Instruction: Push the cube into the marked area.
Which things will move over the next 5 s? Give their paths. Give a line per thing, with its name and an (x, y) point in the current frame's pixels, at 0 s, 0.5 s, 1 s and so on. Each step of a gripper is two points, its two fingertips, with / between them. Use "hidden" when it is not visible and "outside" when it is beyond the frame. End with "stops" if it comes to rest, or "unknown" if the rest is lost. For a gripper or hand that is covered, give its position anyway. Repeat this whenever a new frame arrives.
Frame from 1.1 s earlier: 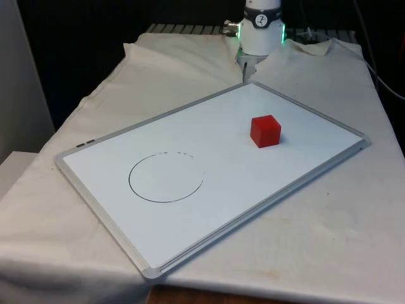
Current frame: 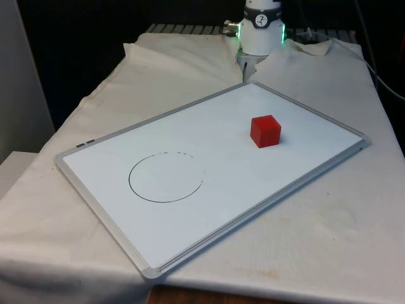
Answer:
red cube: (266, 131) (266, 131) (266, 131) (266, 131) (266, 131) (266, 131) (265, 131) (263, 132) (256, 135) (250, 138) (239, 141)
black robot gripper: outside outside (302, 40)/(305, 40) (303, 65)/(307, 65) (302, 90)/(306, 90) (294, 109)/(298, 108) (284, 118)/(288, 118) (276, 124)/(280, 124) (270, 127)/(273, 127) (263, 130)/(267, 130) (252, 135)/(256, 135)

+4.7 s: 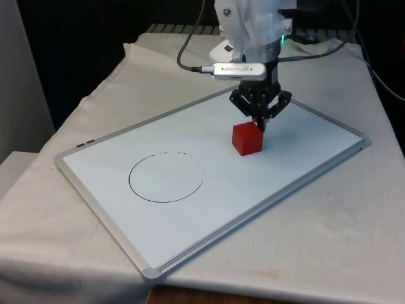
red cube: (247, 139) (233, 143) (222, 145) (214, 149) (210, 154) (203, 159) (192, 162) (180, 164) (176, 165) stops
black robot gripper: (260, 132)/(264, 131) (247, 137)/(250, 137) (232, 136)/(236, 136) (224, 139)/(228, 139) (220, 144)/(224, 145) (216, 151)/(219, 152) (206, 156)/(209, 157) (192, 155)/(196, 156) (186, 150)/(190, 151) (190, 137)/(193, 138) (197, 120)/(200, 121)

